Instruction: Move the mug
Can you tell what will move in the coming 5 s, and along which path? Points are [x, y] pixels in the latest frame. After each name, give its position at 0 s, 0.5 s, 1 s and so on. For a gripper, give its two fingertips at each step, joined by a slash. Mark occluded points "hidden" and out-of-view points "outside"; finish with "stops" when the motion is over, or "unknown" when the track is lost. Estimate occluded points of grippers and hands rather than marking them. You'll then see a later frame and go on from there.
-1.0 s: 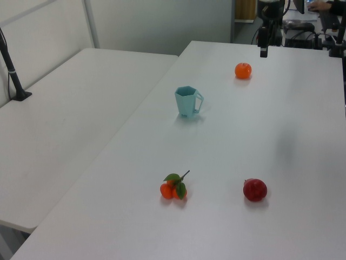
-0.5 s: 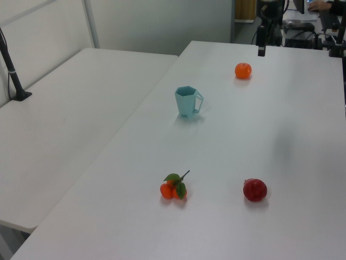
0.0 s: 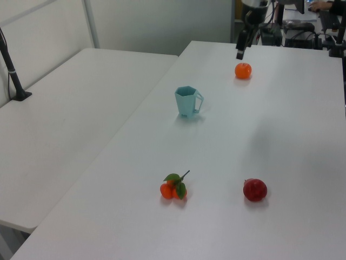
light blue hexagonal mug: [188, 101] [188, 101] [188, 101] [188, 101] [187, 101] [184, 101] [197, 93] [234, 96] [251, 106] [257, 110] [257, 110]
gripper: [248, 47]/[240, 58] [227, 61]/[219, 72] [212, 79]/[204, 90] [207, 92]/[200, 103] [200, 103]/[196, 110] [198, 104]/[196, 107] [209, 93]/[207, 96] [252, 97]/[250, 101] [265, 106]/[264, 109] [273, 105]/[269, 113] [273, 69]/[267, 82]

